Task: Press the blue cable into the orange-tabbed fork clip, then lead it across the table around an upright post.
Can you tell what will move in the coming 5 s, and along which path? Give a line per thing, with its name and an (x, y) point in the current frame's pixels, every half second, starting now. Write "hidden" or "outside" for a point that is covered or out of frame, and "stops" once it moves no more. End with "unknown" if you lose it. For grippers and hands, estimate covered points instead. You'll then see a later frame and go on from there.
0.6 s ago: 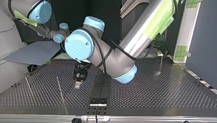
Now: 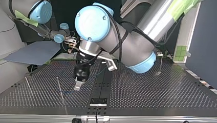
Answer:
robot's left gripper: (78, 85) (80, 85) (86, 83) (87, 76) (91, 70) (97, 64) (101, 59) (106, 51) (110, 45) (112, 40) (118, 36)

